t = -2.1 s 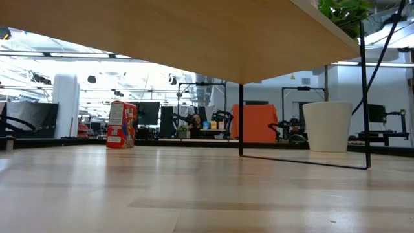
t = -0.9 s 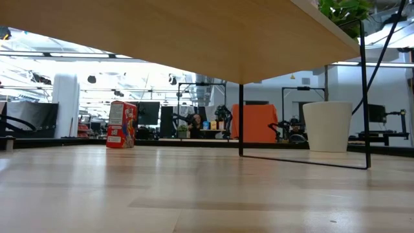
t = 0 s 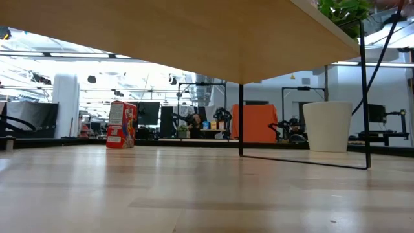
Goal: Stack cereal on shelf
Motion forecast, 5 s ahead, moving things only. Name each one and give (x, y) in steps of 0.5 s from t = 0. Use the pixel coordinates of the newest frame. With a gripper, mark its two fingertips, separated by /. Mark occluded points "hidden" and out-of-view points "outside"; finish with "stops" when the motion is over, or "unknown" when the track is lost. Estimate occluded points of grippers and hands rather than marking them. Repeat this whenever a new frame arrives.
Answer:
red cereal box: hidden hidden hidden hidden (195, 144) (180, 143) (177, 143) stops

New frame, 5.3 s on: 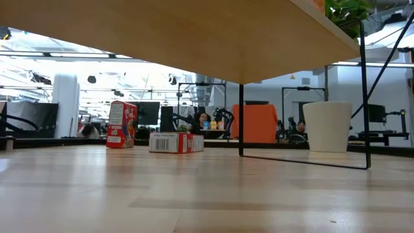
red cereal box: (177, 143) (177, 143) (181, 143) (186, 142) stops
red cereal box: hidden (138, 52) (131, 97) (124, 143) (124, 143) (125, 133) (118, 140) (119, 142) (120, 142) (120, 141) (122, 139)
left gripper: outside outside outside outside (120, 112)/(124, 102) (103, 132)/(111, 128) (84, 145)/(92, 141) (102, 118)/(104, 115) (104, 120)/(107, 118) (99, 134)/(103, 132) (93, 141)/(98, 139)

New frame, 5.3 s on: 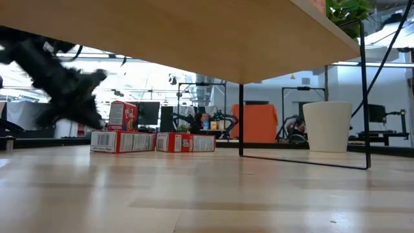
red cereal box: (122, 125) (122, 125) (125, 133) (127, 140) stops
red cereal box: (123, 142) (123, 142) (123, 142) (124, 142) (131, 142) (132, 141) (132, 139) (125, 136) (100, 133) stops
left gripper: (100, 129)/(103, 127) (106, 130)/(109, 128) (92, 139)/(97, 137) (88, 141)/(93, 139) (117, 119)/(121, 117) (117, 133)/(121, 130) (113, 133)/(117, 130) (108, 137)/(112, 134) (90, 150)/(95, 148) (90, 138)/(103, 135) (102, 94)/(138, 86)

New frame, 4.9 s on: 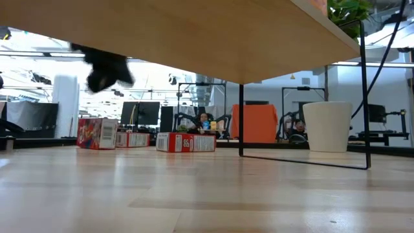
red cereal box: (186, 142) (186, 142) (186, 142) (186, 142) (186, 142) (186, 142) (187, 142) (186, 136) (180, 122) stops
red cereal box: (97, 133) (97, 133) (97, 133) (97, 133) (97, 133) (97, 133) (97, 133) (93, 133) (84, 133) stops
left gripper: (94, 92)/(133, 84) (133, 100)/(157, 91) (171, 109)/(182, 99) (171, 121)/(176, 116) (167, 128)/(172, 125) (168, 128)/(172, 125) (169, 129)/(173, 126) (163, 139)/(167, 136) (150, 151)/(155, 149) (155, 140)/(160, 138) (144, 104)/(151, 99)
right gripper: outside outside outside (235, 104)/(238, 106) (242, 115)/(245, 118) (239, 116)/(242, 119) (226, 120)/(229, 122) (218, 116)/(221, 118) (217, 116)/(219, 119) (217, 106)/(220, 108) (212, 91)/(215, 93)

